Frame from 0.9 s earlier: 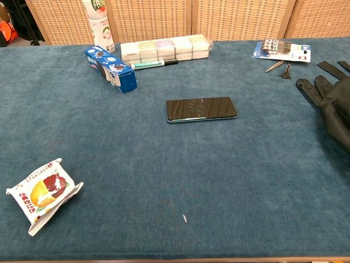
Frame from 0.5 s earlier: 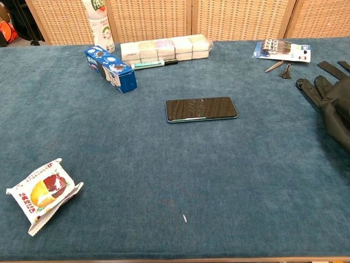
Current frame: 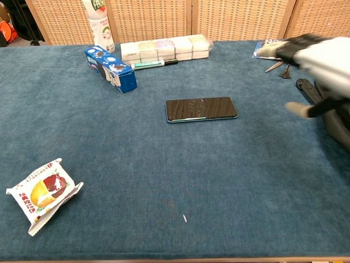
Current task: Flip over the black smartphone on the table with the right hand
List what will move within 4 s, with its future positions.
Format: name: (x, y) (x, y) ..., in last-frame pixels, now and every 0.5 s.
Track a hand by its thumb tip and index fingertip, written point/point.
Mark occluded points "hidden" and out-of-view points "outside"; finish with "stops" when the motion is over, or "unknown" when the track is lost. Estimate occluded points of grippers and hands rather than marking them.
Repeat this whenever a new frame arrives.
black smartphone with teal back: (201, 109) (201, 109) (201, 109) (200, 108) (196, 103) (197, 92) (203, 84) (201, 83) (199, 84)
right robot hand: (287, 106)/(257, 53) (221, 127)/(194, 87) (213, 122)/(187, 87) (213, 121)/(188, 90) (205, 109)/(186, 90) (203, 93)/(190, 81) (210, 82)/(198, 59) (215, 77)/(202, 40) (214, 73)/(201, 31)

